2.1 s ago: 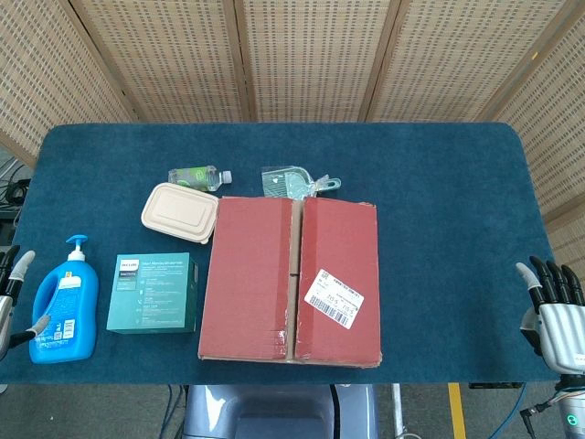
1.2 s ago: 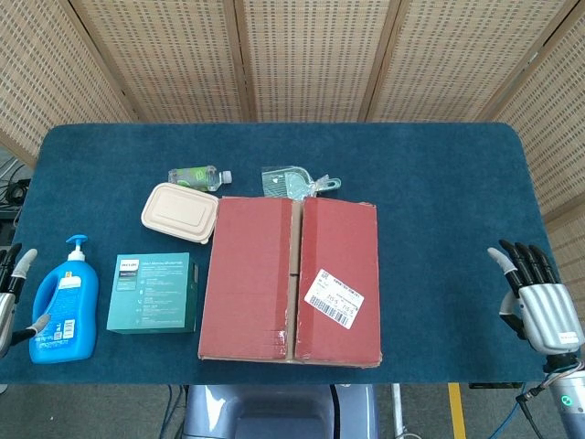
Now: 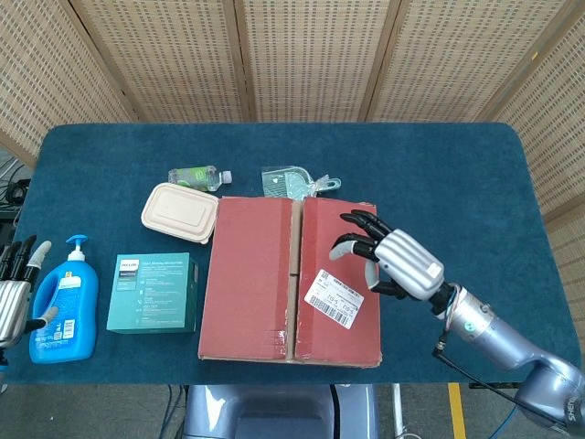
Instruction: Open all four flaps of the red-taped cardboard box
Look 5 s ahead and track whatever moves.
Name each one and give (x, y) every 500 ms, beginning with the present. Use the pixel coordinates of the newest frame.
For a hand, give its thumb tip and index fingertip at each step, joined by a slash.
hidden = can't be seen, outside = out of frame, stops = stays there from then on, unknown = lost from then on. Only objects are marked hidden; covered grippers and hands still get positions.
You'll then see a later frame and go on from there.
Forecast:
red-taped cardboard box: (292, 282) (292, 282) (292, 282) (292, 282) (292, 282) (292, 282) (292, 282) (293, 281) (293, 280) (293, 280) (310, 281)
left robot hand: (57, 308)/(49, 242) (57, 310)/(50, 244) (57, 312)/(51, 246) (58, 313)/(51, 248) (59, 314)/(53, 249) (60, 315)/(54, 250) (60, 316)/(55, 250) (61, 314)/(56, 248) (64, 311)/(58, 245) (68, 310)/(62, 244) (71, 309)/(69, 243)
right robot hand: (369, 263)/(331, 257) (335, 269)/(303, 265) (324, 266)/(294, 263) (322, 265)/(293, 261) (318, 268)/(290, 265) (318, 268)/(291, 265) (320, 267)/(293, 264) (328, 263)/(301, 257) (346, 255)/(318, 246) (373, 239)/(345, 227) (413, 222)/(384, 209)

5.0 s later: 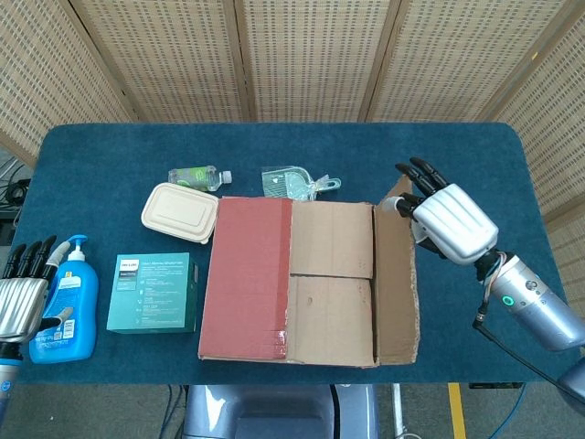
left robot hand: (71, 309)/(69, 243) (74, 309)/(73, 244) (87, 299)/(94, 235) (115, 278)/(136, 228) (154, 266)/(194, 233) (206, 270)/(255, 245) (258, 276)/(303, 262) (282, 280)/(312, 276) (278, 276)/(299, 276) (273, 269)/(293, 268) (241, 254)/(265, 250)
right robot hand: (413, 222)/(384, 209) (446, 222)/(417, 205) (460, 232)/(430, 206) (470, 247)/(444, 217) (472, 262)/(448, 231) (471, 266)/(447, 233) (472, 267)/(448, 234) (476, 266)/(452, 233) (478, 264)/(454, 231) (479, 261)/(456, 228) (477, 258)/(453, 225)

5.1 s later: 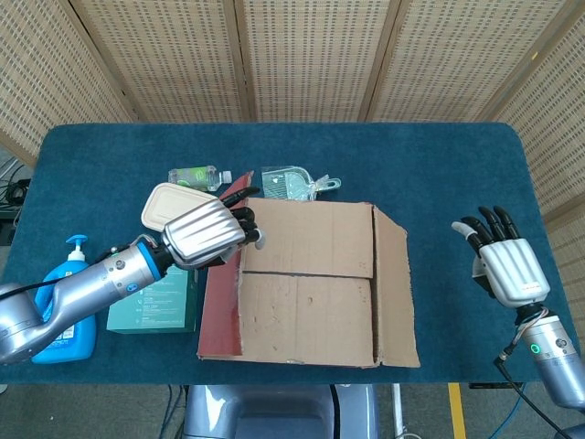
red-taped cardboard box: (309, 282) (291, 280) (281, 284) (281, 284) (281, 284) (281, 284) (281, 284) (281, 284) (281, 284) (281, 280) (282, 267)
left robot hand: (234, 251)/(259, 246) (175, 242)/(201, 231) (131, 241)/(155, 236) (154, 261)/(185, 213) (188, 264)/(215, 207) (220, 271)/(249, 215) (236, 275)/(265, 222) (241, 271)/(269, 212) (239, 254)/(265, 187) (233, 214)/(255, 144) (236, 177)/(258, 109)
right robot hand: (476, 257)/(452, 224) (465, 254)/(441, 222) (460, 255)/(435, 223) (457, 261)/(433, 228) (457, 261)/(434, 228) (461, 259)/(438, 227) (467, 260)/(445, 227) (471, 259)/(449, 226) (473, 258)/(451, 226) stops

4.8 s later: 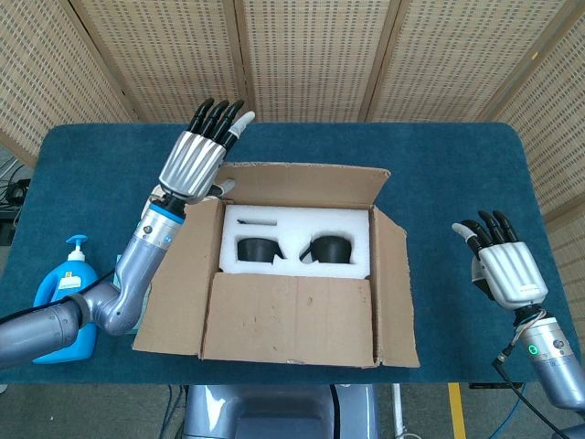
red-taped cardboard box: (282, 273) (282, 260) (281, 276) stops
left robot hand: (233, 183)/(253, 113) (240, 167)/(264, 102) (247, 187)/(259, 119) (257, 214)/(258, 188) (257, 259)/(258, 241) (260, 282)/(261, 264) (263, 293)/(262, 273) (264, 291)/(266, 274) (262, 294)/(270, 280) (261, 309)/(274, 297) (252, 332)/(275, 328)

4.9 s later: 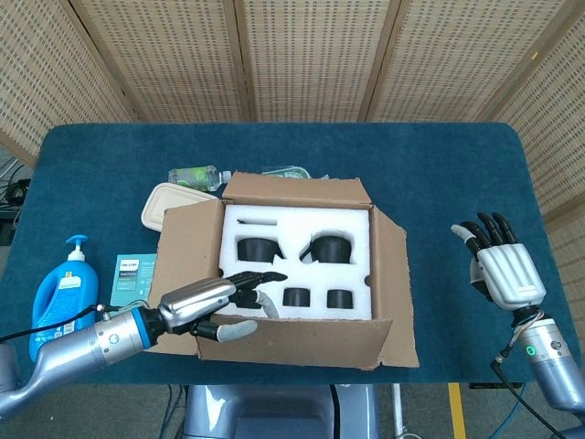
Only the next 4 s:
red-taped cardboard box: (281, 275) (281, 275) (281, 275) (281, 280) (282, 295) (281, 302) stops
left robot hand: (256, 325)/(277, 319) (236, 363)/(267, 363) (226, 394)/(259, 398) (218, 419)/(252, 425) (215, 427)/(248, 431) (215, 394)/(244, 389) (195, 342)/(217, 316) (136, 298)/(143, 258) (85, 291)/(79, 249)
right robot hand: (473, 260)/(452, 227) (473, 259)/(451, 226) (474, 259)/(452, 227) (474, 260)/(452, 227) (473, 260)/(452, 227) (475, 260)/(453, 227) (481, 259)/(460, 226) (495, 263)/(475, 229) (506, 270)/(487, 235)

